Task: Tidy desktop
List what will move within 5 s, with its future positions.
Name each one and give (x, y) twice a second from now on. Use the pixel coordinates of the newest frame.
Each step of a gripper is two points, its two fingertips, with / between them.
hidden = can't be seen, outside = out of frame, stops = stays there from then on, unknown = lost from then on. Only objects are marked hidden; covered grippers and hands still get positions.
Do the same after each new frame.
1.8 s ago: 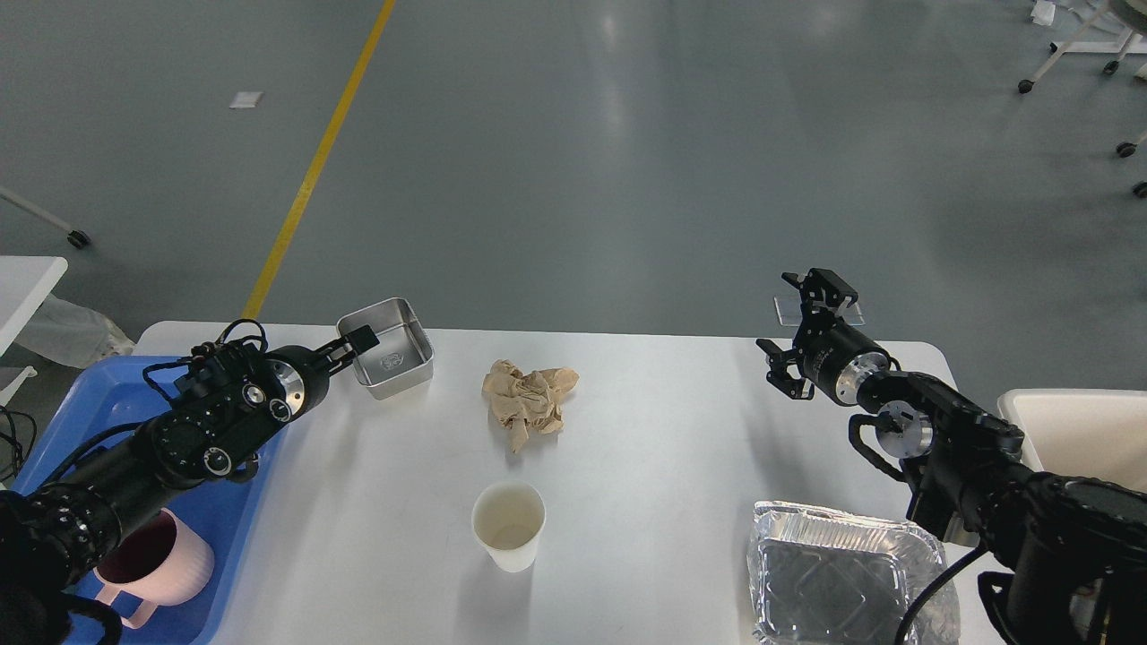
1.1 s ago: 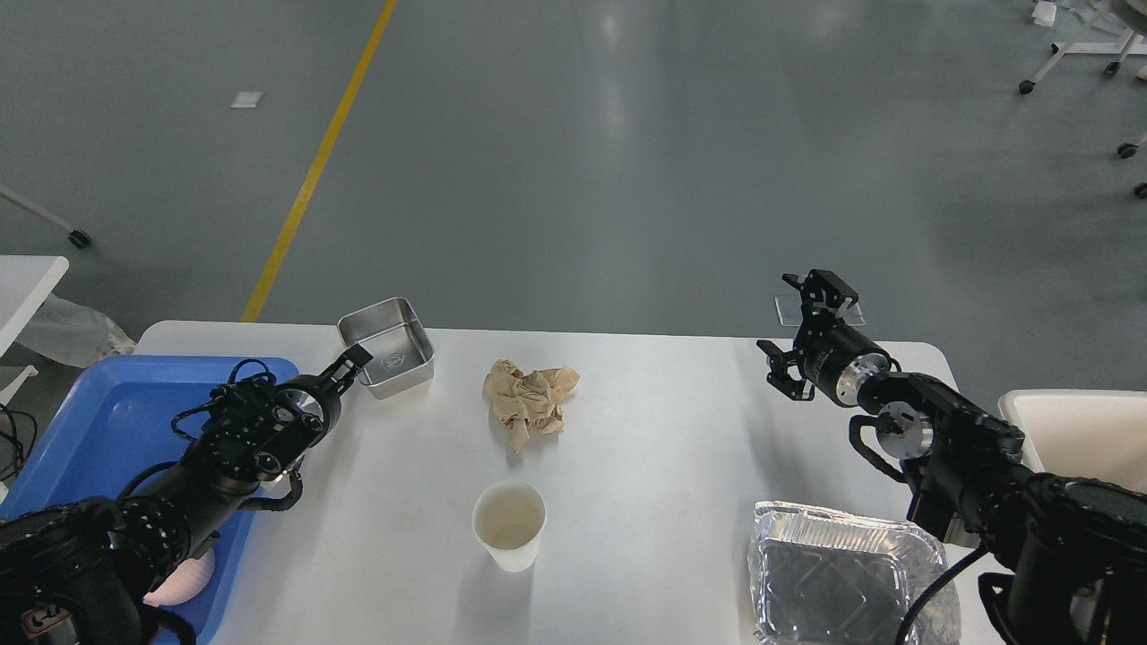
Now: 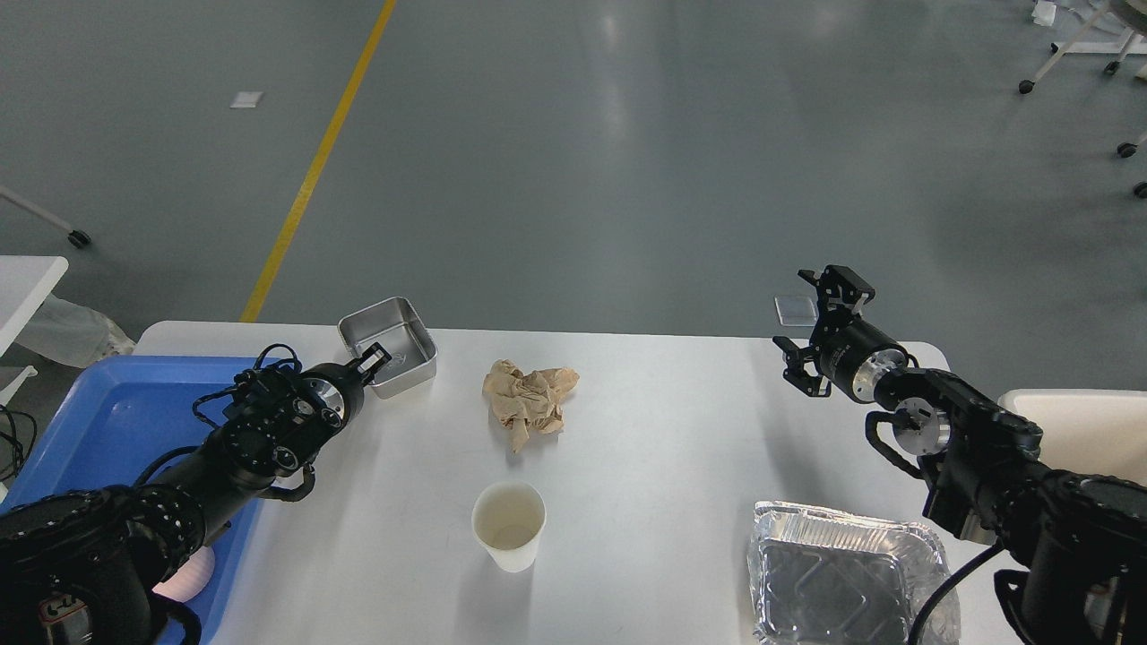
small square steel container: (389, 346) (398, 346) (406, 346) (413, 337) (289, 259) (118, 170) (58, 159) (51, 195) (87, 282) (125, 361) (160, 422)
robot's left gripper: (374, 357)/(353, 376) (372, 368)/(362, 376) (372, 377)/(371, 378) (392, 377)/(392, 377) (300, 301)/(300, 301) (46, 203)/(46, 203) outside outside (39, 378)/(39, 378) (64, 438)/(64, 438) (118, 457)/(111, 464)

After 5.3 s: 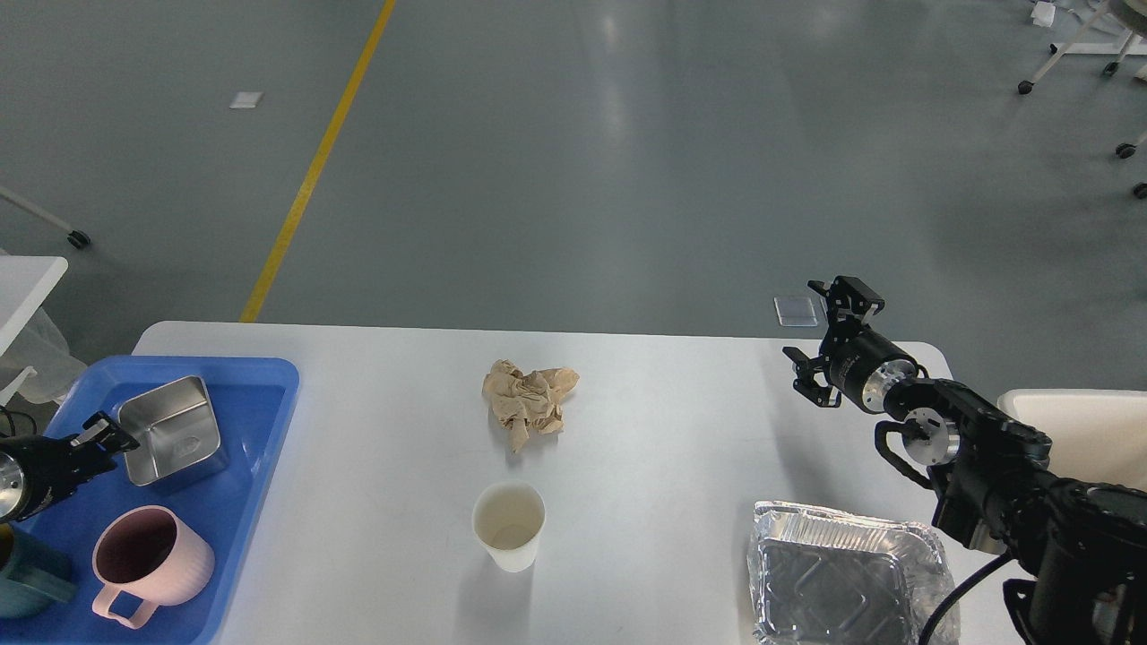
robot's left gripper: (135, 431)/(94, 470) (95, 318)/(73, 384) (81, 31)/(121, 116) (222, 110)/(289, 167) (207, 155)/(286, 197) (193, 165)/(275, 204) (189, 163)/(270, 203) (191, 165)/(272, 206) (195, 170)/(275, 211) stops
robot's right gripper: (809, 283)/(787, 343) (808, 279)/(785, 339) (844, 247)/(817, 308) (918, 201)/(886, 264) (865, 239)/(878, 298) (903, 218)/(931, 272) (759, 231)/(779, 288) (783, 173)/(801, 231) (750, 213)/(768, 271) (804, 207)/(815, 268) (813, 206)/(830, 259)

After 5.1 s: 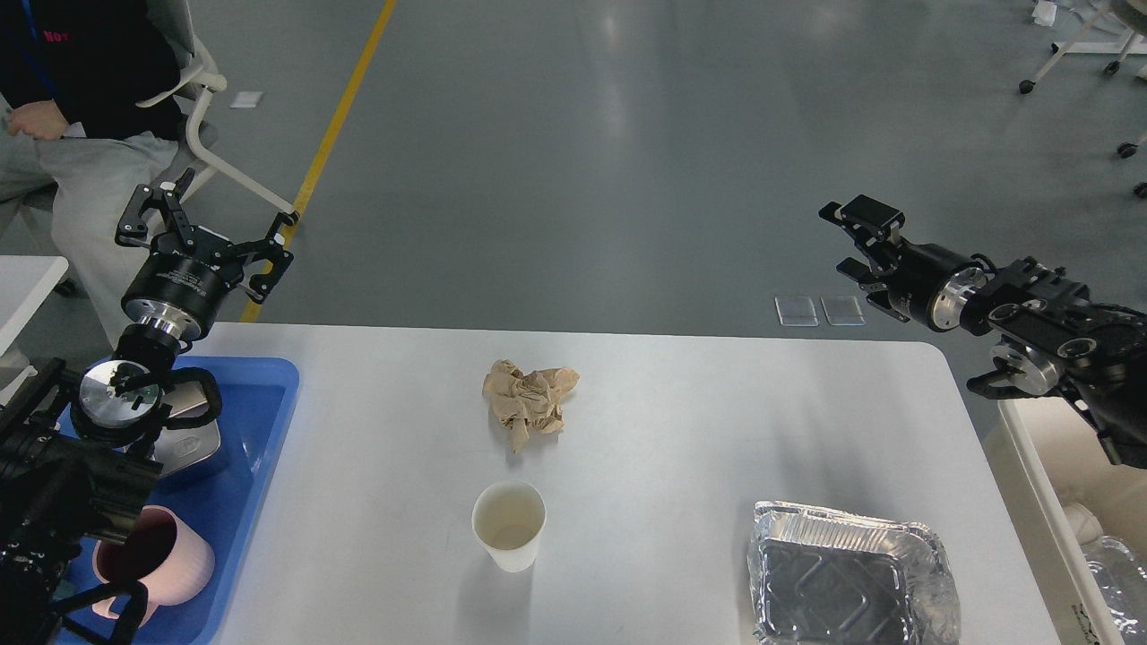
aluminium foil tray: (851, 582) (851, 582) (851, 582) (851, 582) (851, 582) (851, 582) (851, 582) (850, 583) (843, 593) (850, 561) (845, 518)
robot's left gripper: (202, 173)/(281, 214) (207, 175)/(285, 215) (206, 192)/(284, 232) (206, 197)/(284, 236) (206, 202)/(283, 241) (206, 204)/(283, 243) (208, 211)/(284, 249) (208, 211)/(285, 249) (209, 211)/(285, 249) (205, 214)/(282, 252) (194, 220)/(270, 262)
robot's right gripper: (820, 205)/(838, 259) (791, 272)/(816, 320) (873, 396)/(920, 420) (961, 437)/(1017, 445) (993, 460)/(1054, 463) (922, 550)/(981, 544) (898, 591)/(956, 583) (884, 584)/(913, 582) (903, 591)/(903, 591) (917, 572)/(917, 572) (911, 501)/(911, 501)

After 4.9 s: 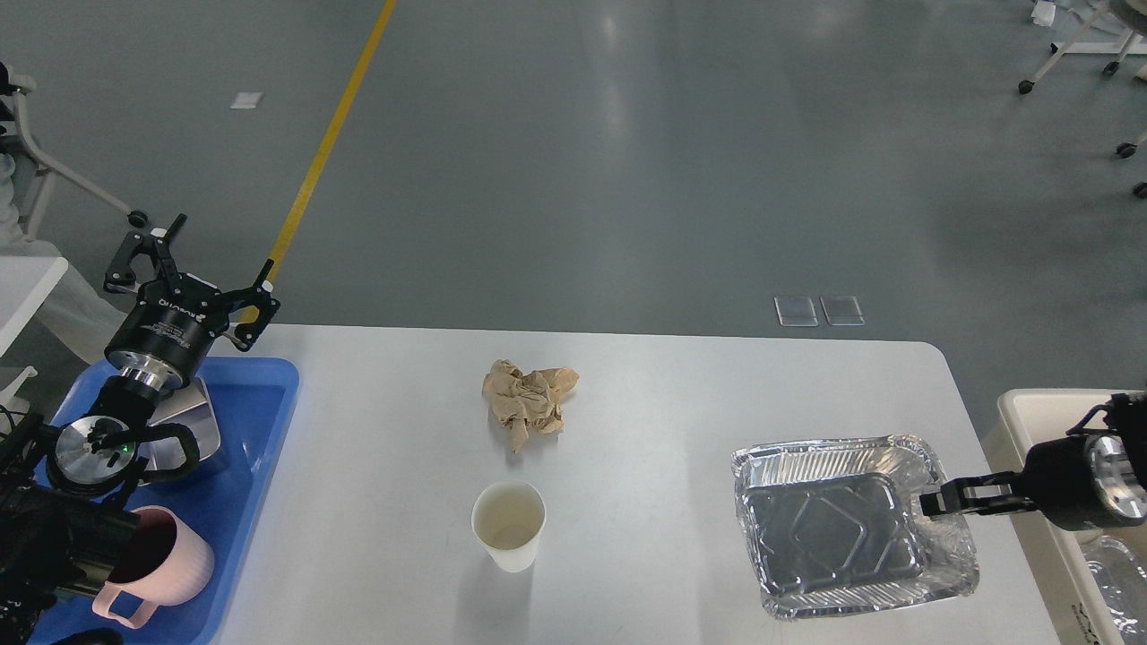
aluminium foil tray: (853, 525) (789, 473) (754, 437) (754, 429) (758, 432) (761, 431) (761, 431) (758, 433) (756, 438) (758, 455) (760, 455)
robot's left gripper: (195, 217)/(272, 258) (178, 215)/(246, 267) (183, 221)/(250, 272) (176, 229)/(234, 283) (190, 216)/(197, 278) (158, 276)/(138, 338) (160, 363)/(111, 410) (183, 379)/(119, 405) (346, 423)/(286, 430) (477, 468)/(424, 462) (505, 505)/(468, 495)
robot's right gripper: (915, 506)/(915, 506) (858, 442)/(858, 442) (818, 416)/(818, 416) (822, 412)/(822, 412) (825, 417)/(825, 417) (827, 411)/(827, 411) (831, 420)/(831, 420) (826, 422)/(826, 422) (824, 428)/(824, 428) (826, 443)/(826, 443) (828, 444)/(828, 444)

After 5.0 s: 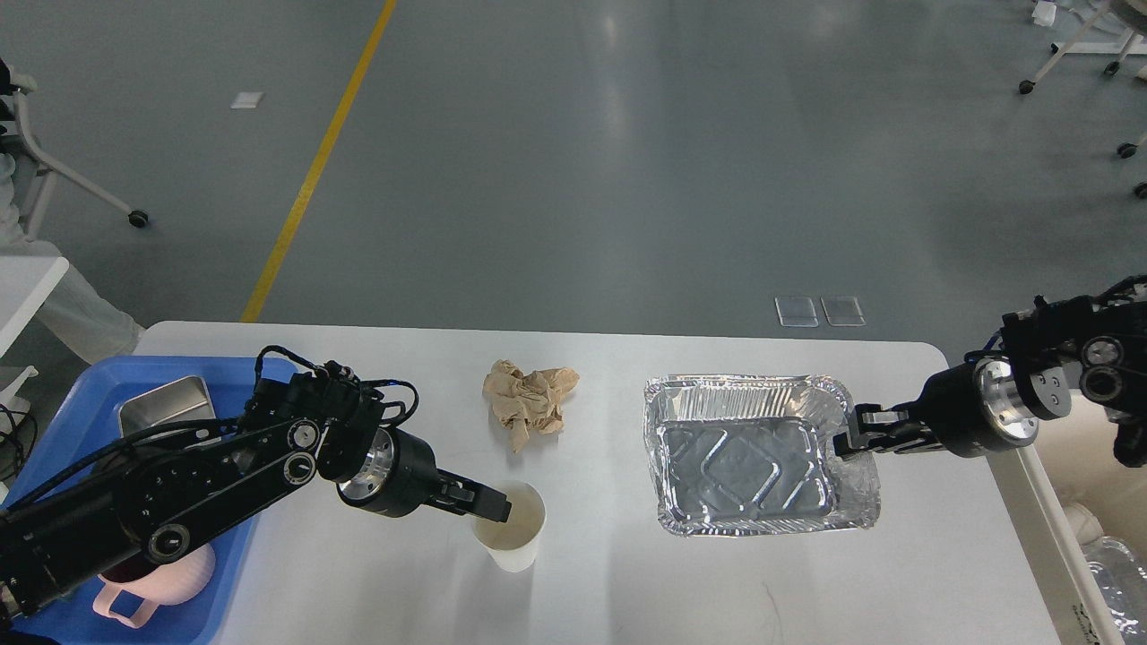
white paper cup: (509, 527) (505, 549) (494, 509) (439, 344) (540, 341) (674, 369) (736, 402) (754, 441) (768, 471) (775, 471) (781, 473)
robot's left gripper: (505, 505)/(470, 495) (486, 530)/(486, 530) (476, 505)/(476, 505) (412, 347)/(411, 347) (477, 220)/(475, 220) (718, 322)/(716, 321) (716, 379)/(714, 378) (737, 425)/(733, 422) (752, 441)/(719, 419) (781, 363)/(720, 342) (653, 250)/(600, 255)

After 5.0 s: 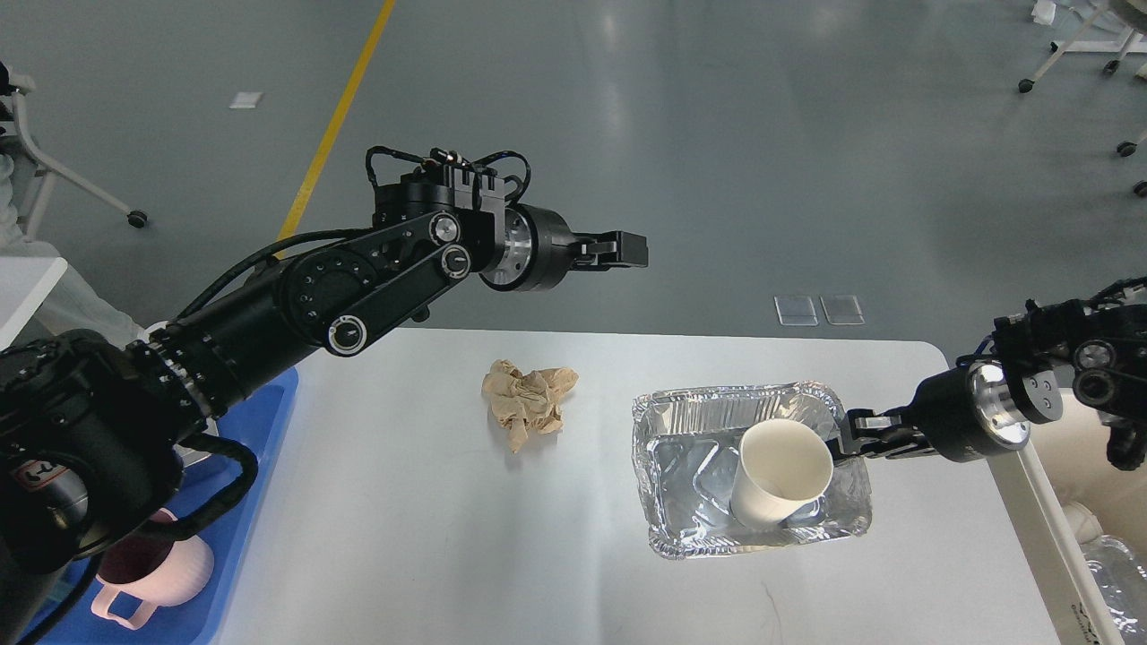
robot's left gripper: (668, 251)/(615, 256) (485, 336)/(436, 326) (376, 411)/(326, 390) (275, 287)/(215, 273) (205, 220)/(138, 210) (208, 270)/(144, 261) (216, 389)/(155, 378) (329, 363)/(276, 356) (475, 375)/(427, 374) (515, 403)/(469, 405) (507, 415)/(503, 416)

